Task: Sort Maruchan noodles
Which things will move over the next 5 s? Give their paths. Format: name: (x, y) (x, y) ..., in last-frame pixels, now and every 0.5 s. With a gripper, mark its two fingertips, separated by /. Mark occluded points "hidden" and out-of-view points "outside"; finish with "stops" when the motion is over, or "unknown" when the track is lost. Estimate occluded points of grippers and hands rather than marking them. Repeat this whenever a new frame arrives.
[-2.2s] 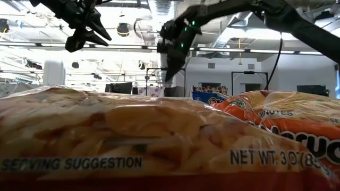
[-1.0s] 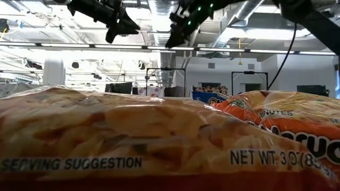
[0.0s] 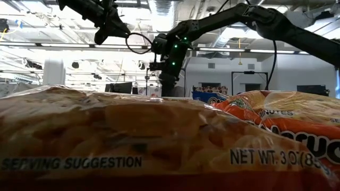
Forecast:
blue noodle packet: hidden hidden hidden hidden hidden (170, 97) (173, 95) (176, 93) (177, 95) (177, 97) (177, 98)
robot's right gripper: (161, 98)/(163, 97) (159, 97)/(162, 96) (162, 106)/(164, 104) (165, 106)/(165, 106) (166, 99)/(166, 99) (167, 89)/(167, 89) (170, 85)/(170, 85) (175, 81)/(175, 81) (176, 85)/(176, 85) (177, 90)/(177, 90) (174, 91)/(176, 90)

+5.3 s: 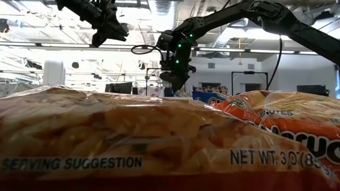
robot's left gripper: (126, 39)/(127, 35) (126, 39)/(127, 36) (126, 39)/(127, 36) (126, 39)/(127, 36) (126, 39)/(127, 36) (126, 39)/(127, 36) (126, 39)/(127, 36) (122, 33)/(123, 29) (103, 24)/(103, 19) (94, 8)/(92, 1) (88, 2)/outside
robot's right gripper: (174, 92)/(178, 90) (173, 86)/(178, 84) (162, 93)/(166, 93) (168, 97)/(173, 96) (175, 99)/(179, 98) (170, 104)/(174, 103) (167, 103)/(171, 102) (175, 72)/(179, 72) (194, 28)/(200, 32) outside outside

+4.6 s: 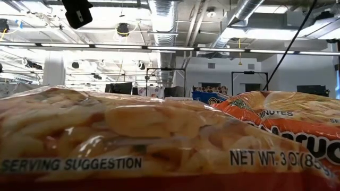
orange noodle packet: hidden hidden hidden hidden hidden hidden hidden (330, 101) (305, 77) (274, 55) (221, 38)
robot's left gripper: (92, 5)/outside (89, 2)/outside (94, 9)/(92, 3) (95, 11)/(94, 5) (97, 15)/(96, 9) (99, 22)/(99, 16) (100, 22)/(99, 16) (100, 22)/(100, 16) (95, 16)/(95, 7) (99, 31)/(106, 13) (130, 27)/(138, 7)
robot's right gripper: outside outside/(278, 4) (336, 27)/outside outside outside outside outside (333, 104)/(333, 104) (299, 76)/(299, 76) (267, 50)/(267, 50) (217, 33)/(217, 33)

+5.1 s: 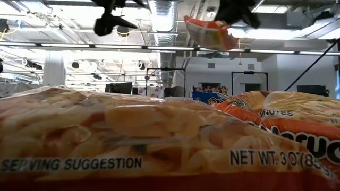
orange noodle packet: (210, 34) (200, 37) (199, 40) (199, 42) (197, 36) (195, 33) (183, 39) (162, 49) (142, 60) (133, 60) (128, 63)
robot's left gripper: (138, 27)/(145, 7) (163, 38)/(171, 20) (183, 39)/(189, 20) (184, 50)/(192, 33) (189, 38)/(195, 20) (191, 33)/(194, 22) (192, 28)/(193, 28) (172, 39)/(173, 39) (137, 56)/(137, 56) (127, 58)/(127, 58) (125, 55)/(125, 55)
robot's right gripper: (210, 31)/(210, 31) (201, 35)/(201, 35) (200, 36)/(200, 36) (199, 36)/(200, 36) (197, 29)/(197, 29) (195, 25)/(195, 26) (193, 23)/(197, 28) (201, 10)/(207, 20) (204, 11)/(209, 19) (204, 20)/(210, 27) (205, 23)/(211, 30)

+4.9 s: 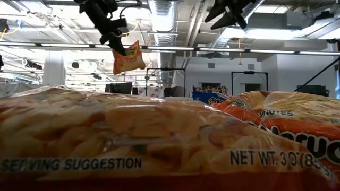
orange noodle packet: (129, 59) (128, 77) (131, 88) (135, 92) (138, 95) hidden hidden hidden hidden hidden hidden
robot's left gripper: (125, 54)/(125, 54) (125, 70)/(125, 70) (129, 80)/(129, 80) (129, 88)/(129, 88) (134, 92)/(134, 92) (131, 95)/(130, 95) (131, 79)/(131, 79) (140, 49)/(141, 46) (142, 12)/(141, 5) outside outside
robot's right gripper: (205, 22)/(211, 29) (205, 23)/(211, 30) (206, 24)/(212, 31) (206, 24)/(212, 31) (206, 24)/(212, 31) (206, 24)/(212, 31) (206, 24)/(212, 31) (204, 26)/(210, 32) (200, 23)/(205, 32) (206, 15)/(208, 29) outside/(212, 12)

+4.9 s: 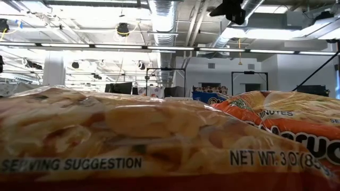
blue noodle packet: hidden hidden hidden hidden hidden hidden hidden hidden (32, 92) (37, 82) (33, 70)
robot's left gripper: outside outside (30, 10)/outside outside outside outside outside outside outside outside outside
robot's right gripper: outside/(211, 16) outside outside outside outside/(108, 29) (52, 18)/(70, 54) (45, 48)/(66, 81) (60, 76)/(83, 104) (74, 93)/(98, 117) (70, 83)/(94, 110) (59, 66)/(82, 96)

